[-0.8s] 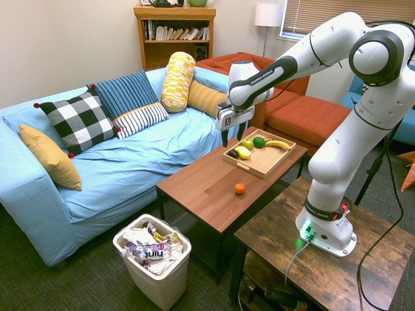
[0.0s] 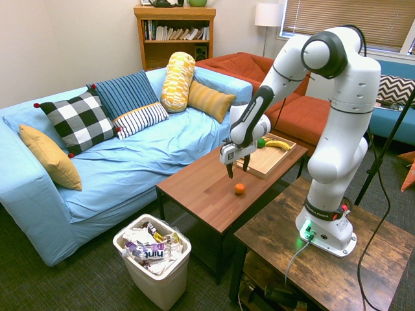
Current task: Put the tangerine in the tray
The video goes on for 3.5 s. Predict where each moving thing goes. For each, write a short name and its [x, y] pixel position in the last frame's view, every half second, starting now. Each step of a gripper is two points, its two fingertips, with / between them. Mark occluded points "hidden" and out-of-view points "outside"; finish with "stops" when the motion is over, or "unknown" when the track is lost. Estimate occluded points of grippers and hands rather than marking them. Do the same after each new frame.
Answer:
orange tangerine: [240, 189] [240, 189] [240, 189] [240, 188] [239, 183] [260, 150] [265, 148] [266, 154]
robot gripper: [231, 178]/[244, 171] [234, 186]/[247, 180] [236, 193]/[249, 187] [236, 193]/[247, 188] [237, 189]/[244, 185] [257, 155]/[265, 152] [262, 152]/[270, 150] [263, 158]/[271, 155]

